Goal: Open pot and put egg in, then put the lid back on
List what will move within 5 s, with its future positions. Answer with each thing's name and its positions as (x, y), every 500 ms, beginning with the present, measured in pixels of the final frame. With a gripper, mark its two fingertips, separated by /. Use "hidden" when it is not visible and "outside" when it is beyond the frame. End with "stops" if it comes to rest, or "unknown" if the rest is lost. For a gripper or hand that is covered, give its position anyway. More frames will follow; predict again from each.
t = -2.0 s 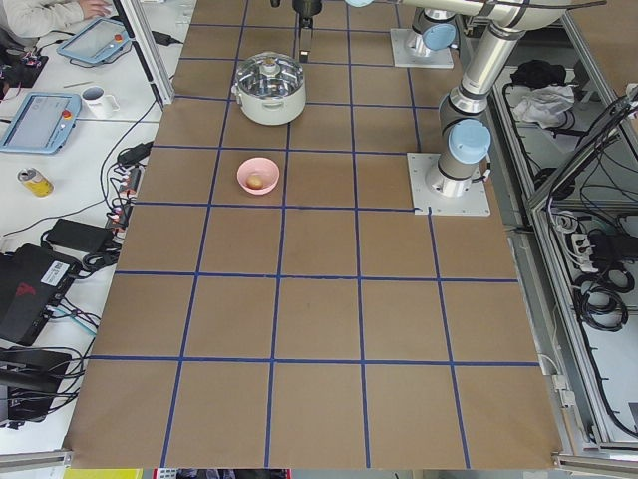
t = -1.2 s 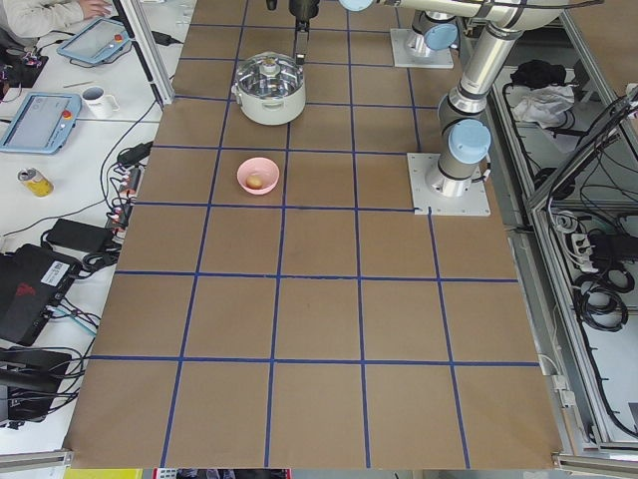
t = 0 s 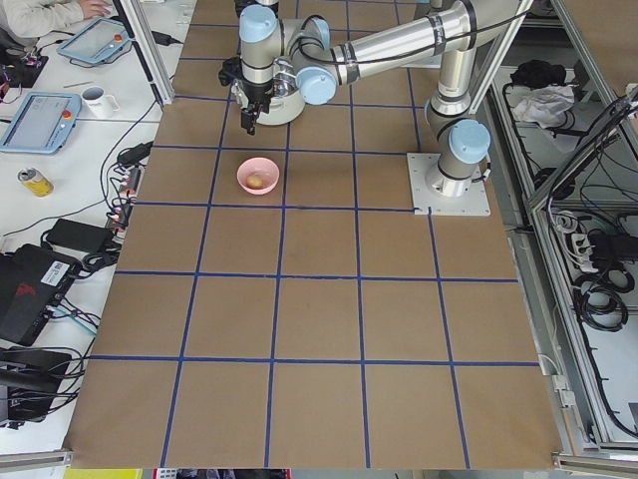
robot's left gripper: (252, 134)/(265, 114) (250, 164)/(259, 143) (248, 168)/(255, 147) (248, 174)/(255, 153) (252, 180)/(258, 161) (256, 185)/(262, 166) (255, 187)/(260, 168) (257, 186)/(260, 173) (257, 185)/(260, 175) (255, 184)/(258, 174) (253, 182)/(256, 171)
robot's right gripper: (267, 61)/(268, 47) (263, 68)/(265, 54) (264, 71)/(265, 58) (266, 70)/(266, 63) (267, 65)/(267, 59) (273, 59)/(273, 53) (272, 60)/(272, 60) (269, 47)/(269, 47) (273, 39)/(273, 38) (277, 42)/(274, 32) (274, 49)/(272, 37)

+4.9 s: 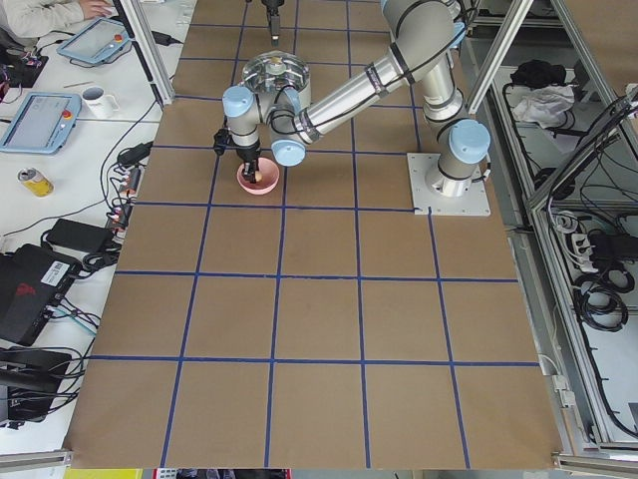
brown egg: (255, 176) (255, 169) (254, 165) (254, 164) (255, 149) (255, 130) (261, 109) (270, 88) (275, 79) (274, 89) (274, 91)
glass pot lid: (275, 73) (275, 73) (275, 73) (275, 73) (279, 50) (285, 22) hidden hidden hidden hidden hidden
robot's left gripper: (254, 182)/(256, 172) (253, 176)/(256, 165) (253, 170)/(256, 160) (252, 170)/(256, 160) (252, 170)/(256, 160) (254, 152)/(256, 142) (263, 102)/(265, 93) (278, 76)/(280, 67) (275, 85)/(276, 76) (276, 92)/(277, 83) (276, 92)/(277, 84)
robot's right gripper: (275, 46)/(272, 34) (272, 64)/(270, 52) (274, 70)/(273, 57) (277, 71)/(276, 61) (278, 67)/(277, 61) (288, 27)/(287, 20) outside outside stops

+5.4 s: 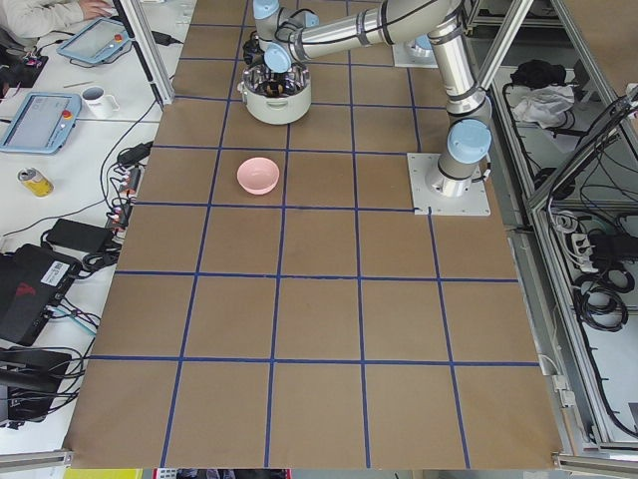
glass pot lid: hidden hidden hidden hidden (283, 34) (282, 49) (281, 63) (279, 67) (277, 71) stops
robot's left gripper: (276, 94)/(278, 84) (274, 90)/(276, 76) (265, 75)/(268, 58) (274, 63)/(278, 43) (299, 54)/(302, 35) (302, 57)/(306, 39) (302, 58)/(306, 41) (298, 61)/(302, 43) (294, 65)/(297, 45) stops
robot's right gripper: outside outside outside outside (286, 20)/(282, 15) (287, 49)/(281, 44) (285, 59)/(279, 53) (283, 64)/(277, 59) stops

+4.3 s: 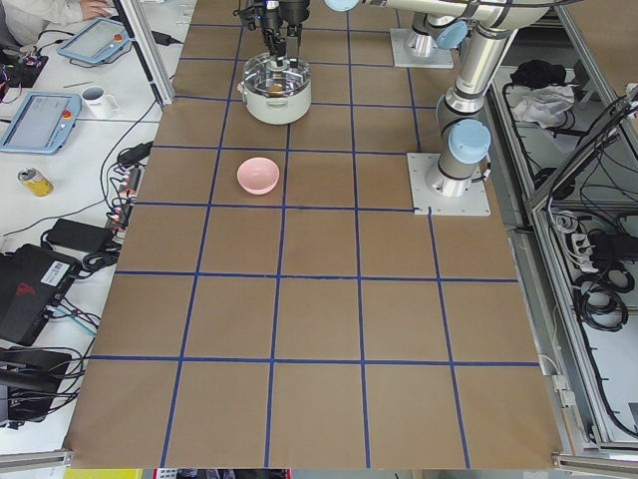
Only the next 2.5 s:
robot's right gripper: (280, 67)/(275, 62) (281, 68)/(275, 63) (281, 69)/(275, 63) (281, 67)/(272, 57) (288, 49)/(279, 39) (283, 3)/outside

